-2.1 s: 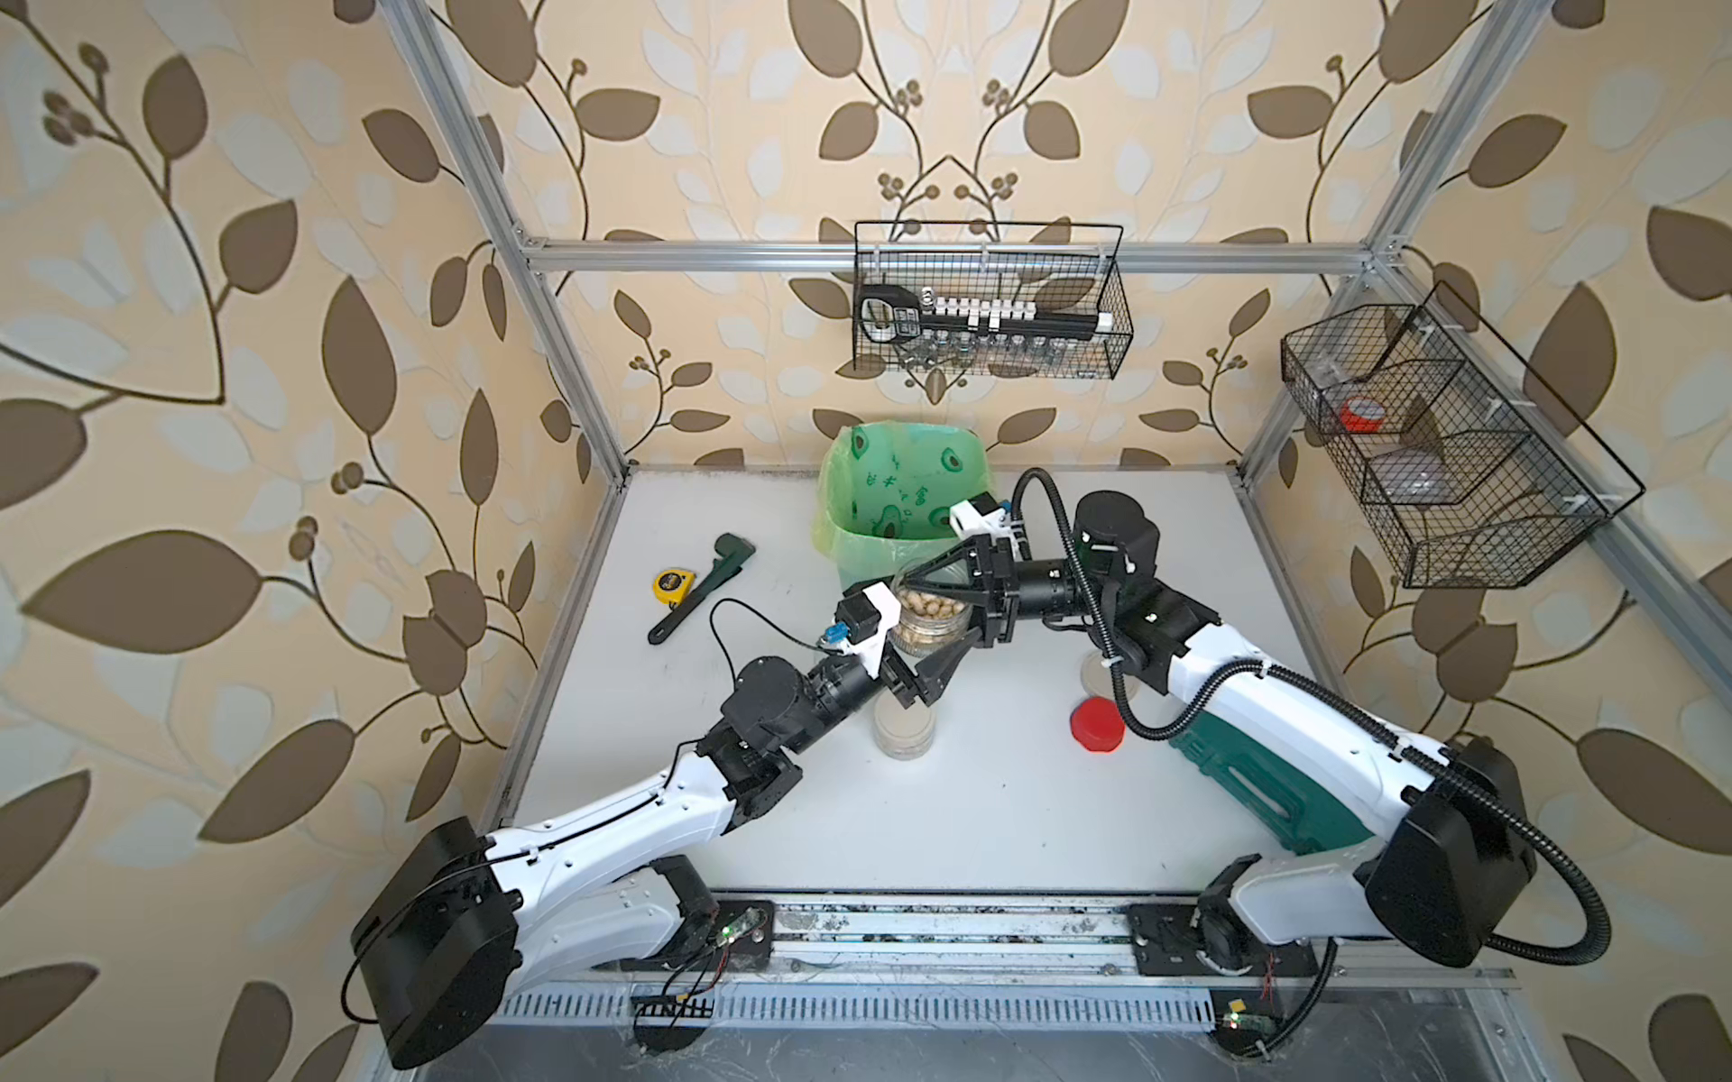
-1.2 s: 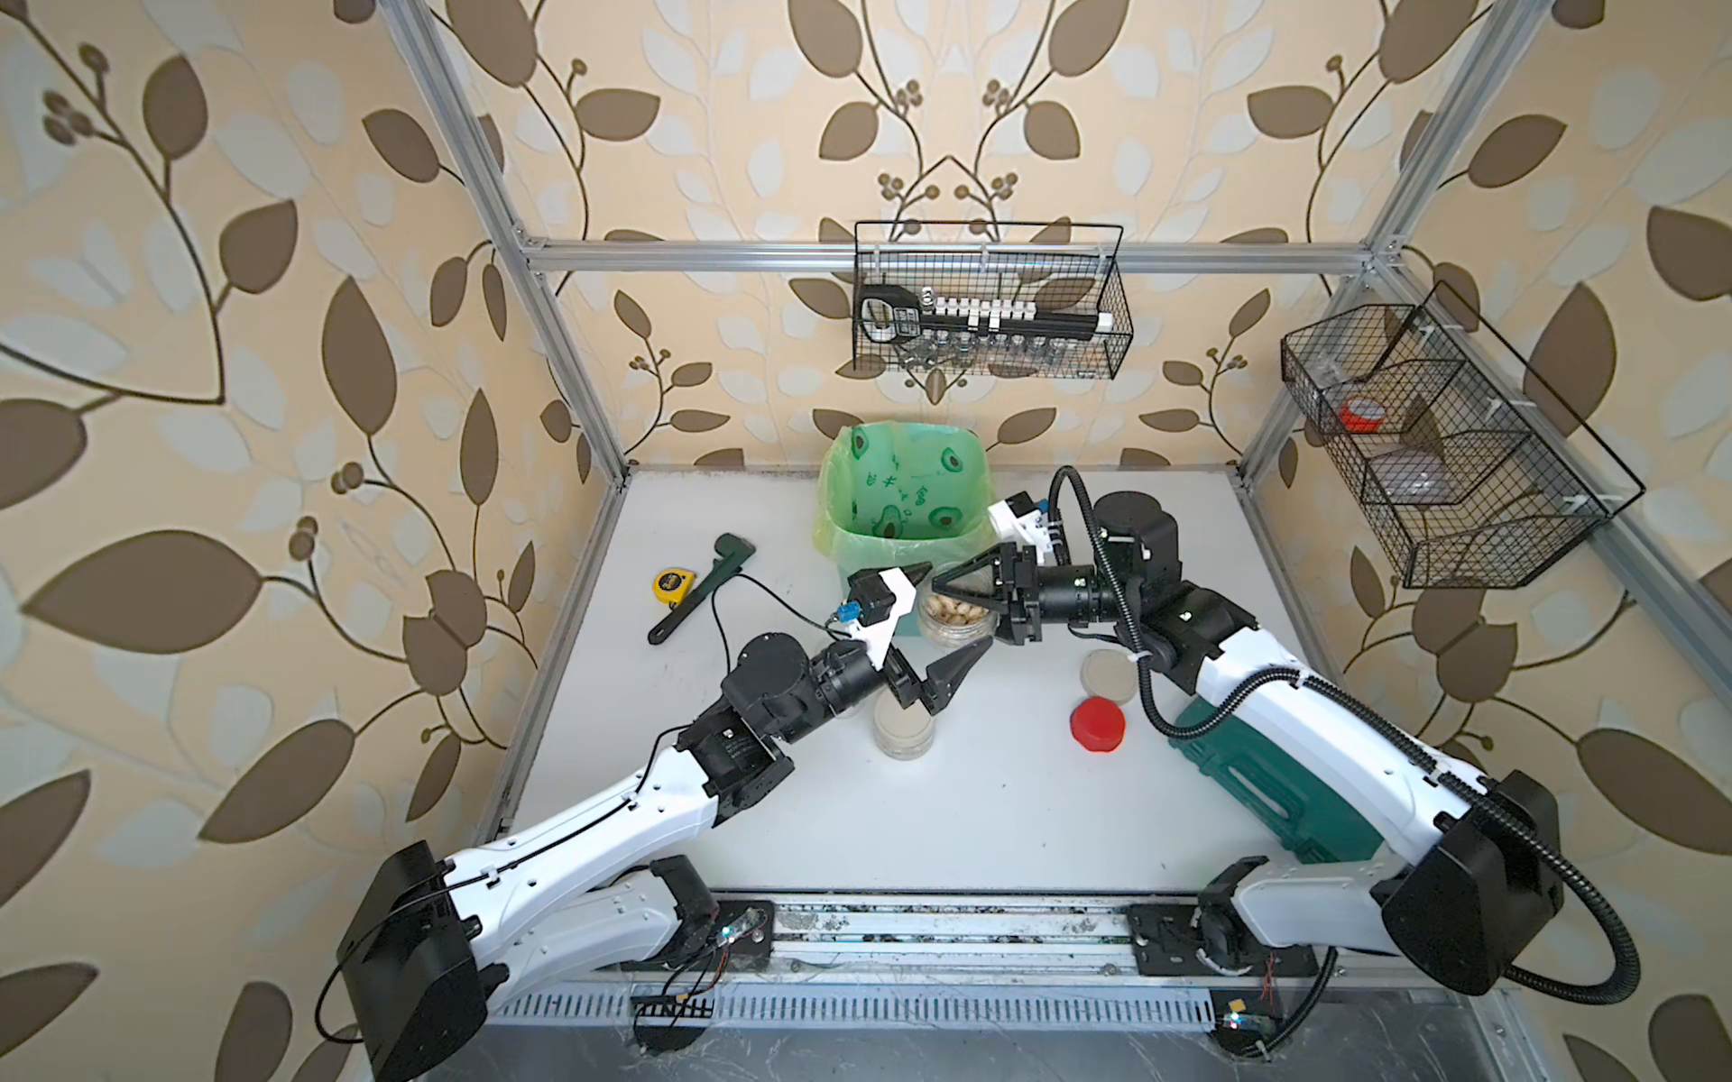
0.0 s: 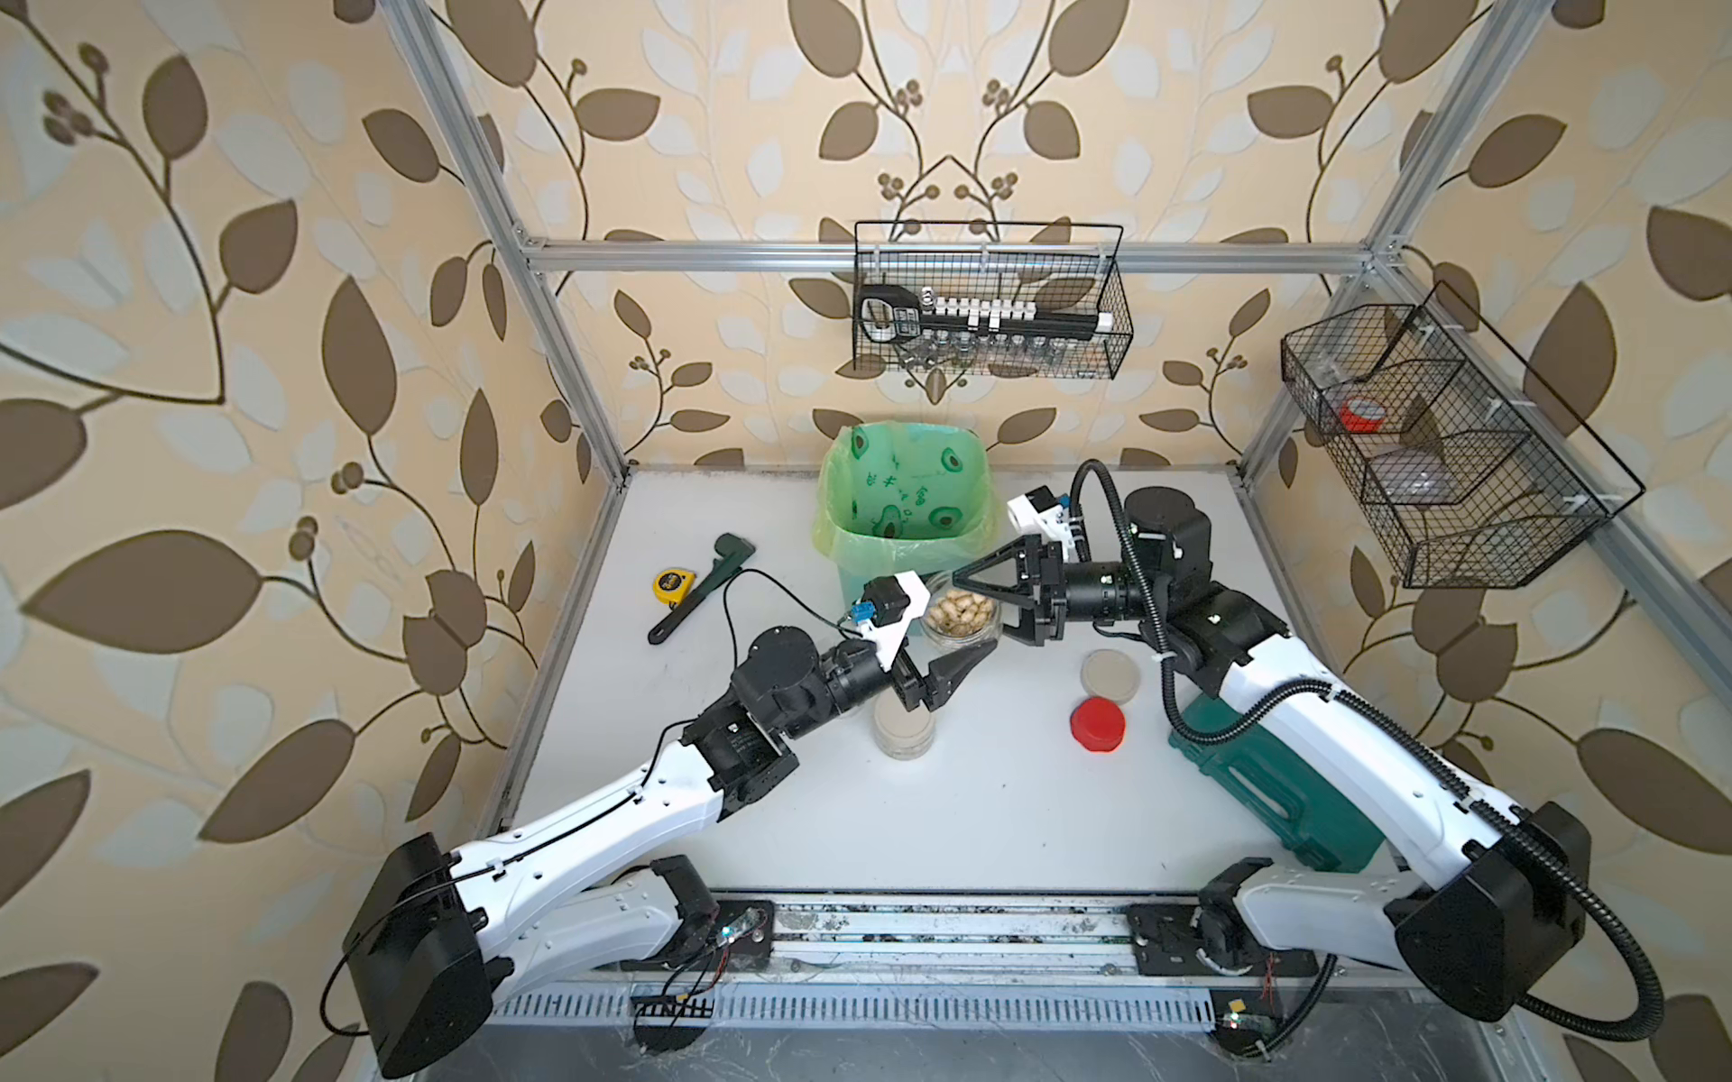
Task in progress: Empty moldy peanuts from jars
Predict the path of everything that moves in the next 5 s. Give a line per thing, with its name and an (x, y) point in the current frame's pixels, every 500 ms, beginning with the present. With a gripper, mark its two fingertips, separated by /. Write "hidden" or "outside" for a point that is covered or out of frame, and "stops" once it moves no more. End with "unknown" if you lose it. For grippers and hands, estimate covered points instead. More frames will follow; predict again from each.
open clear peanut jar: (958, 617) (958, 617) (961, 619) (964, 622) (988, 590) (1018, 563) (988, 504) (958, 446) hidden hidden hidden
robot's left gripper: (947, 579)/(990, 638) (947, 578)/(989, 638) (949, 583)/(991, 643) (950, 584)/(991, 645) (932, 594)/(982, 666) (836, 665)/(899, 704) (818, 679)/(883, 712) stops
robot's right gripper: (955, 579)/(962, 612) (956, 587)/(963, 614) (956, 595)/(965, 622) (955, 604)/(964, 629) (983, 576)/(989, 600) (1011, 548)/(1030, 562) (987, 432)/(1016, 444) (945, 438)/(991, 434) (911, 461)/(959, 436) stops

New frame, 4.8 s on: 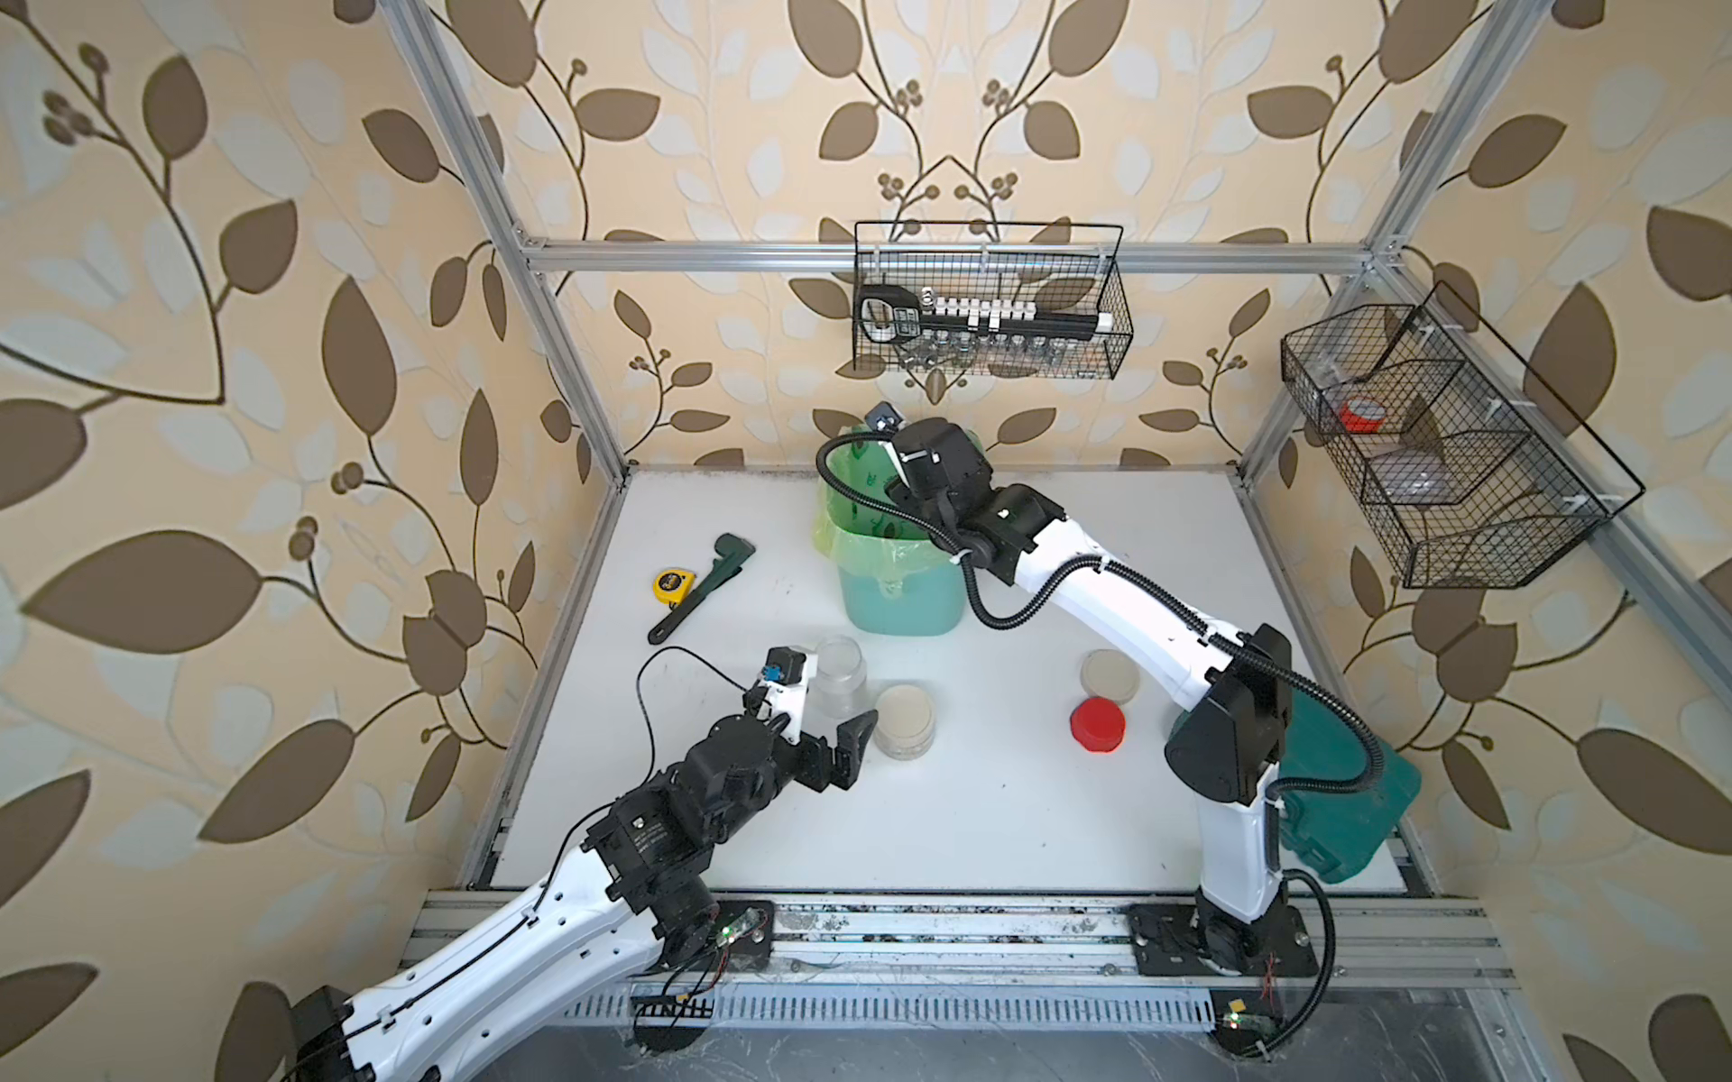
open clear peanut jar: hidden hidden hidden (920, 454) (946, 450) (989, 443) (1035, 457) (1068, 559) (1082, 640) (1079, 662) (1069, 669)
robot's left gripper: (810, 688)/(875, 717) (810, 689)/(876, 717) (810, 688)/(875, 717) (810, 688)/(875, 717) (810, 688)/(875, 717) (810, 688)/(875, 717) (810, 689)/(876, 717) (835, 683)/(891, 709) (888, 656)/(932, 675) (957, 687)/(1008, 709) (995, 676)/(1047, 695)
robot's right gripper: (911, 473)/(953, 440) (904, 479)/(940, 441) (907, 477)/(943, 440) (911, 471)/(941, 431) (936, 463)/(983, 433) (1017, 405)/(1050, 412) (1027, 439)/(1043, 454) (1072, 546)/(1086, 552) (1078, 646)/(1099, 651) (1080, 654)/(1105, 658) (1066, 662)/(1094, 662)

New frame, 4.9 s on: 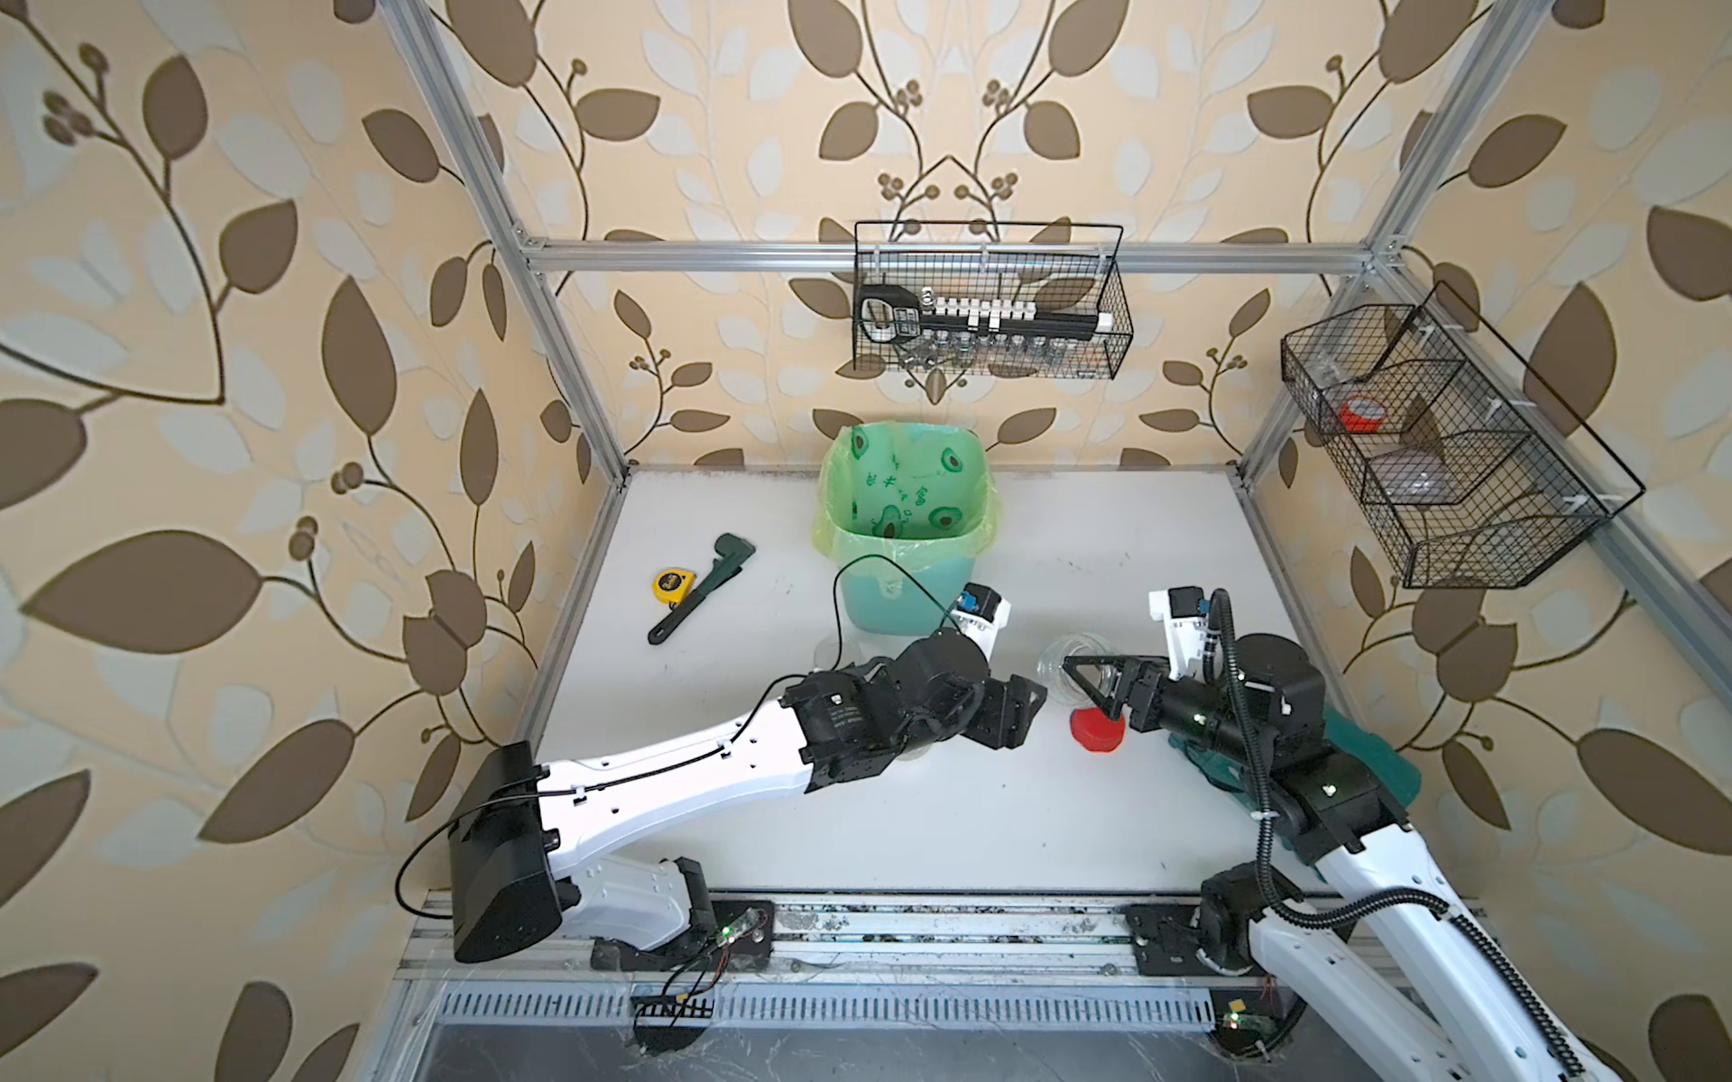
open clear peanut jar: (1072, 668) (1063, 672) (1050, 678) (1032, 689) (960, 725) (864, 762) (832, 769) (828, 770) (841, 765) stops
empty clear jar: (836, 674) (836, 674) (836, 674) (836, 674) (836, 674) (836, 674) (836, 674) (841, 669) (863, 649) stops
robot's left gripper: (992, 676)/(1045, 696) (1003, 671)/(1051, 688) (1022, 675)/(1032, 678) (1005, 677)/(1014, 679) (929, 711)/(937, 713) (805, 764)/(814, 765) (774, 770)/(783, 771) (798, 762)/(807, 763) (803, 756)/(821, 759) (767, 729)/(837, 737) (742, 673)/(817, 672)
robot's right gripper: (1067, 662)/(1095, 662) (1055, 670)/(1084, 667) (1036, 678)/(1068, 672) (1032, 670)/(1076, 660) (1050, 664)/(1104, 656) (1074, 659)/(1135, 652) (1069, 663)/(1130, 655) (1065, 665)/(1125, 657) (1064, 666)/(1124, 658) (1061, 669)/(1120, 659) (1018, 697)/(1068, 676)

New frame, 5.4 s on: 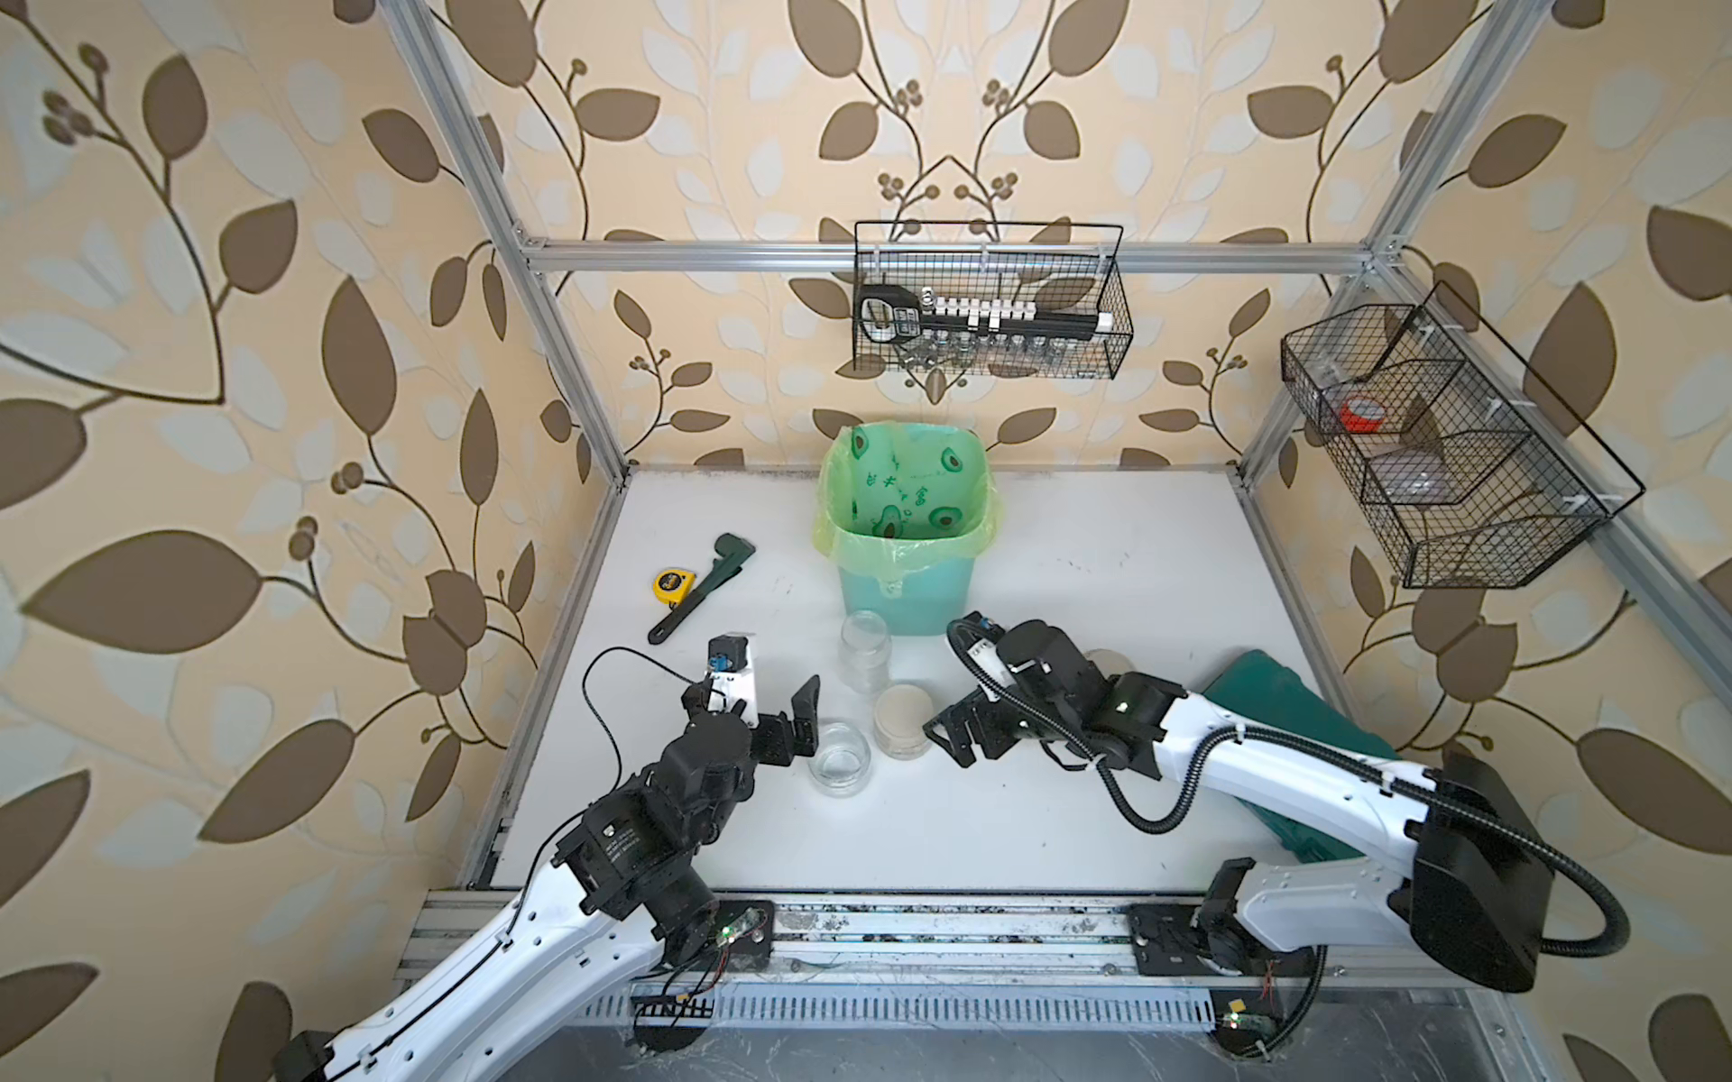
peanut jar with beige lid: (904, 720) (904, 720) (904, 720) (915, 717) (920, 717) (925, 718) (955, 715) (1007, 706) (981, 720) (954, 735) (928, 749)
robot's left gripper: (741, 673)/(817, 682) (737, 679)/(813, 687) (736, 678)/(811, 686) (736, 678)/(811, 686) (739, 680)/(814, 689) (741, 680)/(816, 690) (759, 678)/(831, 695) (857, 692)/(909, 736) (902, 711)/(941, 766) (923, 729)/(953, 794) (928, 722)/(957, 788)
robot's right gripper: (928, 729)/(981, 692) (888, 721)/(947, 687) (867, 718)/(930, 688) (883, 722)/(947, 694) (890, 714)/(954, 688) (897, 714)/(944, 694) (939, 717)/(988, 699) (986, 695)/(1031, 681) (951, 714)/(990, 687) (921, 749)/(957, 714) (907, 758)/(940, 723)

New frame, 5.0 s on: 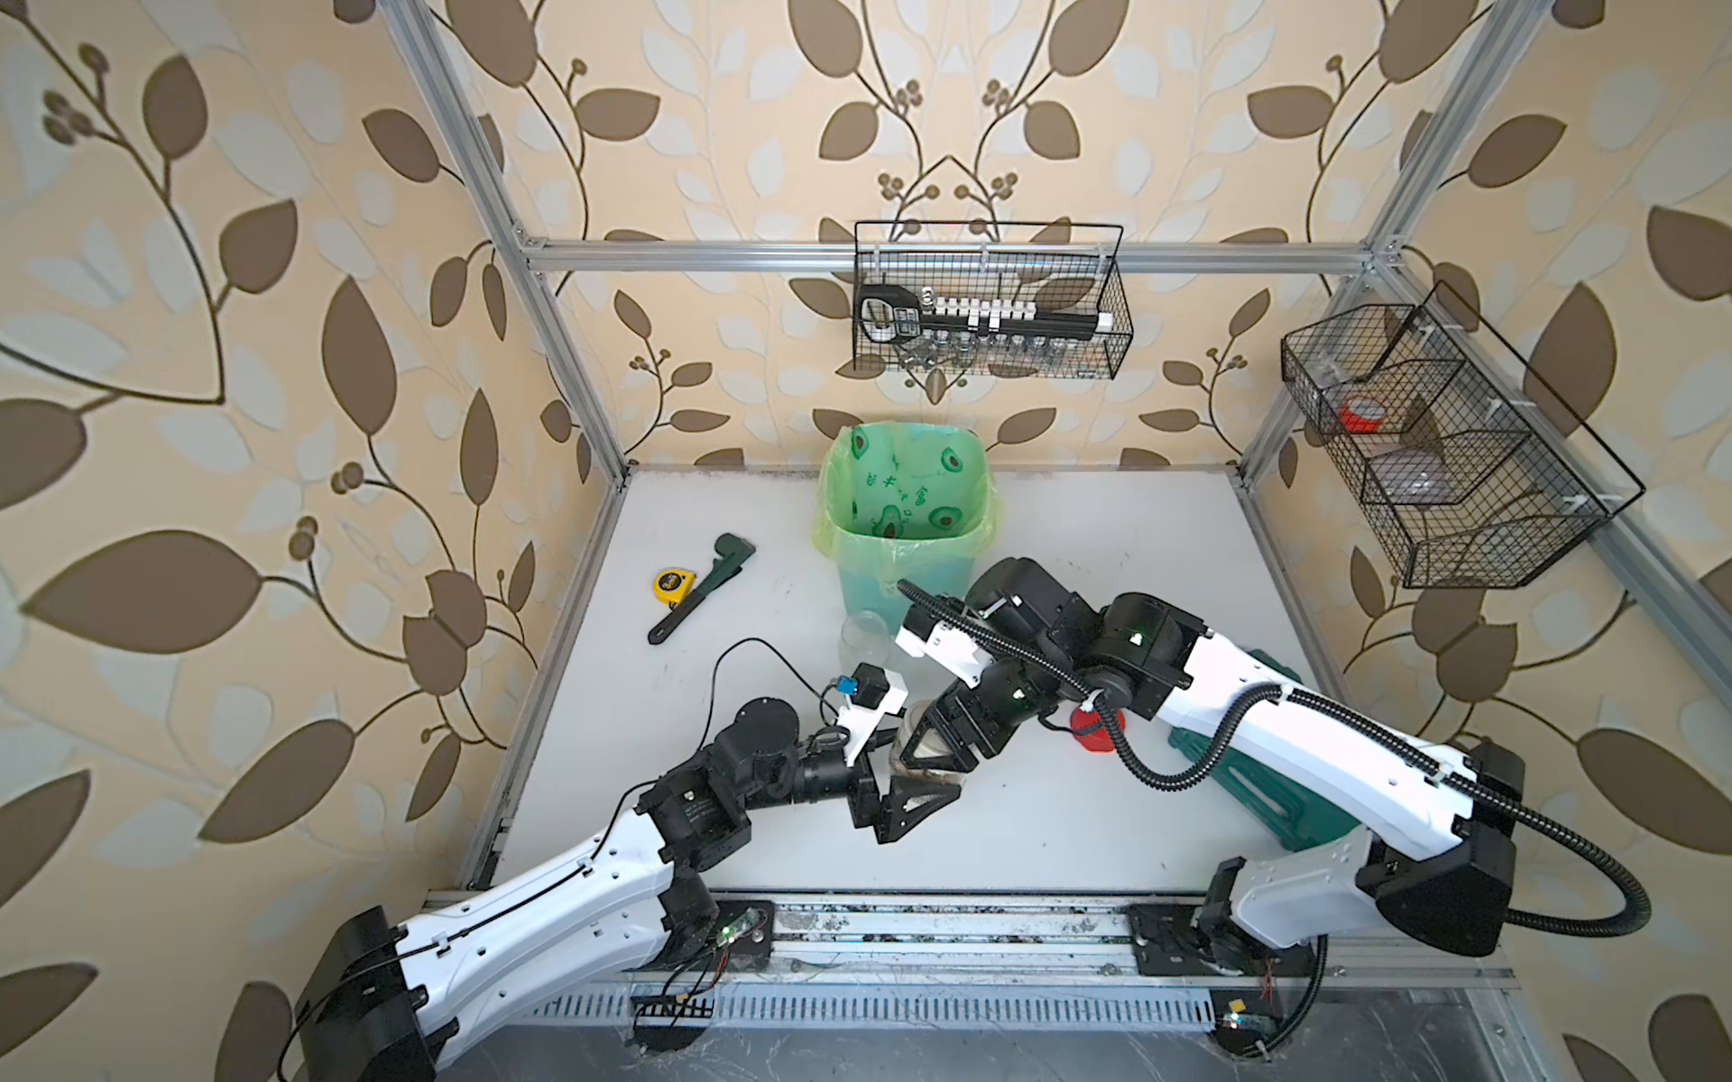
peanut jar with beige lid: (928, 749) (924, 743) (917, 737) (914, 717) (924, 638) (920, 615) (923, 625) (928, 632) (942, 640) stops
robot's left gripper: (928, 722)/(957, 788) (933, 724)/(957, 788) (932, 729)/(953, 786) (918, 713)/(944, 768) (918, 641)/(960, 687) (914, 602)/(963, 646) (920, 611)/(966, 658) (925, 619)/(970, 667) (947, 628)/(985, 681) stops
robot's right gripper: (907, 758)/(940, 723) (909, 747)/(941, 711) (904, 750)/(936, 715) (910, 735)/(951, 691) (911, 636)/(959, 594) (939, 648)/(991, 609) (930, 644)/(973, 601) stops

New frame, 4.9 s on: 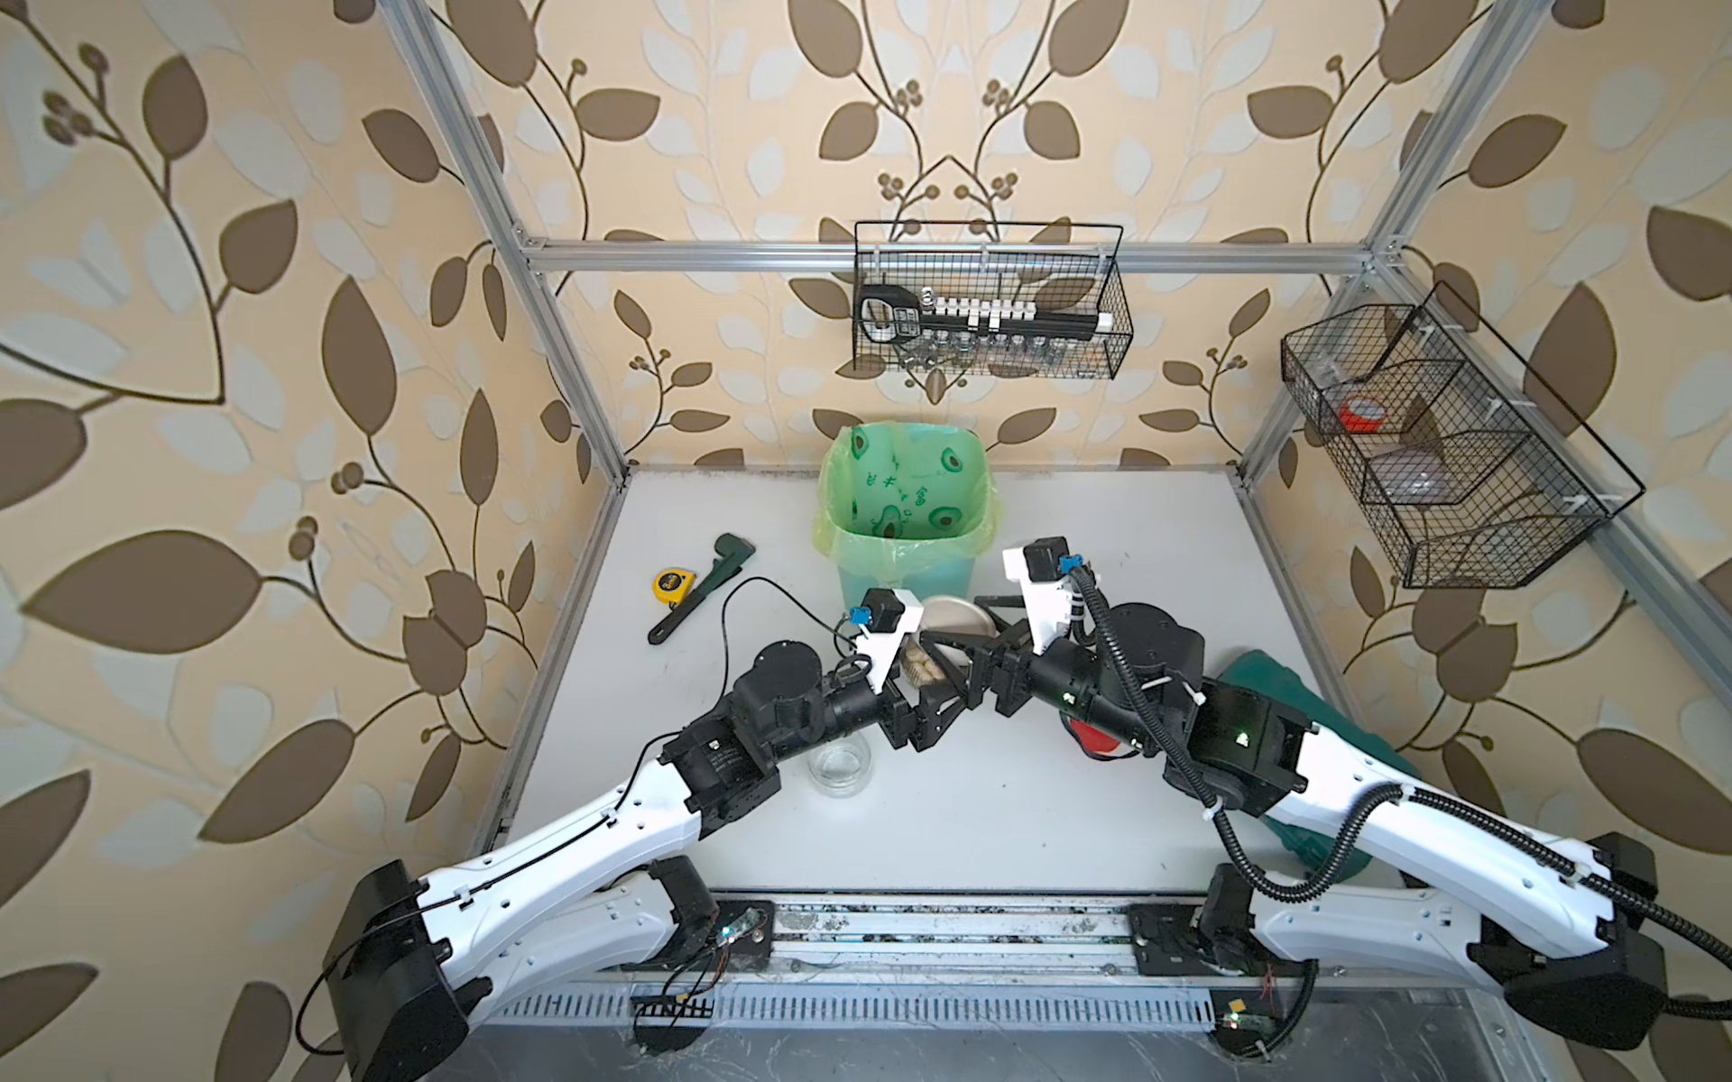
robot's right gripper: (922, 637)/(973, 606) (918, 633)/(964, 606) (915, 643)/(959, 613) (928, 656)/(953, 618) (945, 657)/(946, 611) (967, 591)/(996, 553) (943, 626)/(1004, 593) (940, 634)/(992, 600) (930, 632)/(979, 599) (910, 631)/(954, 591) (943, 646)/(983, 599)

